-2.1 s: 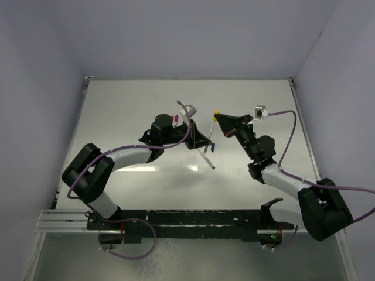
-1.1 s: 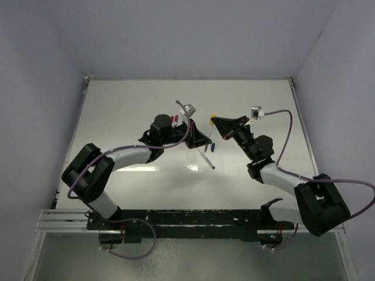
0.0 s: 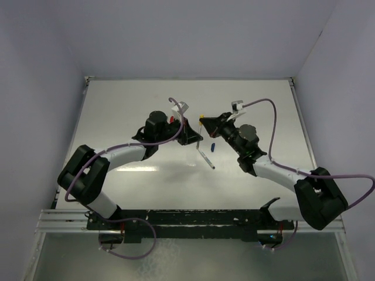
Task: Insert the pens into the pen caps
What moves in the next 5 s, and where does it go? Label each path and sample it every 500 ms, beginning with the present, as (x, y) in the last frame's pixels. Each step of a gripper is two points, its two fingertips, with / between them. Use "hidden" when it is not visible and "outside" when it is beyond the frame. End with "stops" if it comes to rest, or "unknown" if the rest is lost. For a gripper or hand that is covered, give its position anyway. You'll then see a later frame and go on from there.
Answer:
white pen with yellow end: (199, 135) (190, 129) (181, 122) (182, 122) (183, 128) stops
yellow pen cap: (201, 119) (192, 114) (182, 107) (185, 108) (186, 116) (189, 118) stops
white pen with blue end: (206, 158) (206, 158) (206, 158) (206, 158) (206, 158) (206, 158) (206, 158) (206, 158) (205, 158) (205, 158) (203, 149)
robot's left gripper: (202, 136)/(202, 136) (197, 135)/(197, 135) (183, 123)/(183, 123) (183, 124)/(183, 124) (184, 129)/(184, 129) (184, 129)/(186, 130) (182, 127)/(185, 127) (179, 116)/(182, 116) (177, 121)/(181, 121) (177, 122)/(181, 122) (181, 129)/(184, 130)
robot's right gripper: (200, 120)/(200, 120) (196, 119)/(196, 119) (202, 115)/(209, 113) (204, 126)/(212, 125) (203, 130)/(211, 129) (202, 134)/(210, 132) (202, 140)/(209, 138) (201, 147)/(206, 145) (199, 152)/(204, 150) (200, 152)/(200, 152) (199, 139)/(199, 139)

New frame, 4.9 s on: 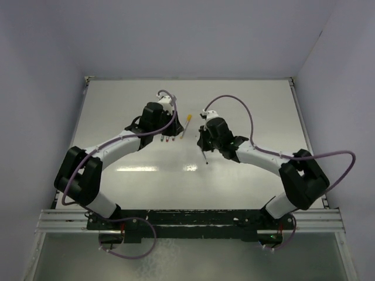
white pen with blue end: (202, 150) (206, 135) (203, 130) (201, 129) (199, 129) (190, 135) (187, 141) (187, 142) (187, 142) (188, 141) (195, 137)
blue pen cap: (213, 148) (213, 148) (213, 148) (213, 148) (213, 148) (213, 148) (213, 148) (213, 148) (213, 148) (214, 144) (219, 120)
robot's left gripper: (179, 128)/(183, 129) (195, 128)/(198, 131) (201, 133)/(203, 137) (202, 134)/(204, 137) (202, 135)/(202, 135) (192, 141)/(192, 141) (188, 147)/(188, 147) (188, 147)/(188, 147) (188, 147)/(188, 147) (188, 147)/(188, 147) (198, 142)/(198, 142)
robot's right gripper: (199, 142)/(199, 142) (205, 127)/(205, 127) (204, 121)/(204, 121) (201, 121)/(201, 121) (199, 122)/(201, 122) (211, 123)/(216, 124) (213, 143)/(218, 144) (212, 145)/(216, 145) (212, 144)/(214, 144) (214, 142)/(214, 142) (221, 116)/(221, 116)

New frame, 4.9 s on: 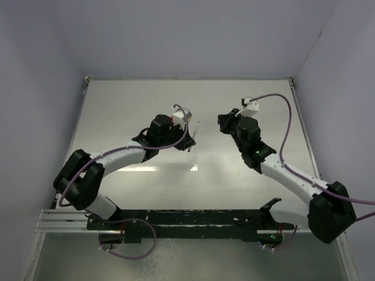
white pen with blue end: (193, 137) (203, 138) (205, 139) (206, 139) (206, 138) (205, 137) (202, 139) (199, 137) (196, 138) (196, 132) (192, 127)
blue pen cap: (219, 121) (216, 117) (214, 116) (213, 116) (212, 117) (209, 120) (205, 124) (202, 123) (200, 125) hidden hidden
robot's left gripper: (195, 143)/(195, 143) (205, 143)/(205, 143) (207, 146)/(207, 146) (207, 145)/(207, 145) (207, 145)/(207, 145) (207, 143)/(207, 143) (205, 142)/(205, 142) (200, 139)/(200, 139) (197, 135)/(197, 135) (197, 137)/(197, 137) (191, 129)/(191, 129)
robot's right gripper: (220, 116)/(220, 116) (218, 113)/(218, 113) (216, 112)/(216, 112) (215, 112)/(215, 112) (214, 113)/(214, 113) (211, 116)/(211, 116) (205, 121)/(205, 121) (201, 121)/(201, 121) (212, 118)/(216, 118) (223, 123)/(230, 124) (223, 128)/(230, 128)

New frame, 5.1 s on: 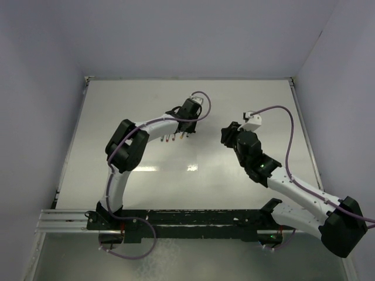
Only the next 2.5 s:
robot's left gripper: (191, 129)/(191, 129) (192, 132)/(194, 132) (193, 133)/(195, 133) (190, 121)/(193, 122) (155, 112)/(159, 113) (123, 110)/(132, 109)
robot's right gripper: (223, 129)/(230, 129) (222, 130)/(229, 131) (222, 130)/(229, 131) (223, 130)/(231, 132) (258, 123)/(271, 130) (278, 123)/(294, 137)

